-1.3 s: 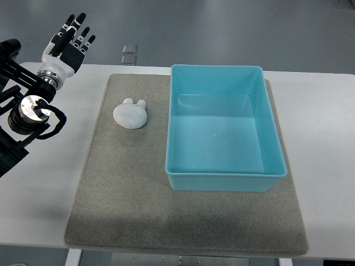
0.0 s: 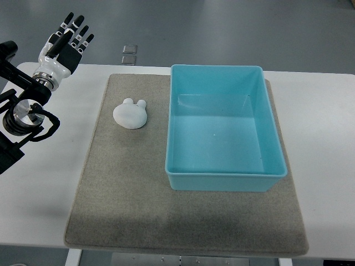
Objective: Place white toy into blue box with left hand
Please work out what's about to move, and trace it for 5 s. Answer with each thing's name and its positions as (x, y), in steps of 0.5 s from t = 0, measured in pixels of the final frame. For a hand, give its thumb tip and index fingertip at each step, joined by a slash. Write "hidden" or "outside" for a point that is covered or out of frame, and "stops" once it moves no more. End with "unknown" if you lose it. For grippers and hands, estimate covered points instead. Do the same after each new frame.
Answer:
white bunny toy: (130, 115) (130, 115) (130, 115) (130, 115) (130, 115) (130, 115) (129, 114) (134, 92) (160, 68) (206, 117) (213, 127)
black and white robot hand: (70, 33)/(82, 17) (98, 67)/(108, 38) (126, 102)/(135, 59) (122, 121)/(138, 77) (116, 130)/(137, 89) (122, 131)/(141, 99) (127, 128)/(138, 106) (134, 104)/(142, 85) (159, 81)/(170, 60) (203, 128)/(218, 111) (200, 140)/(231, 98)

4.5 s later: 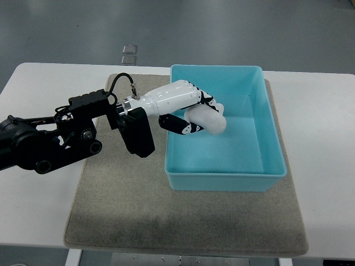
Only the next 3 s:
white bunny toy: (206, 117) (213, 127) (201, 134) stops
black and white robot hand: (203, 129)/(218, 111) (200, 140)/(231, 98) (198, 123)/(220, 66) (144, 31)/(121, 5) (117, 32)/(107, 10) (90, 34)/(92, 15) (69, 35)/(80, 18)

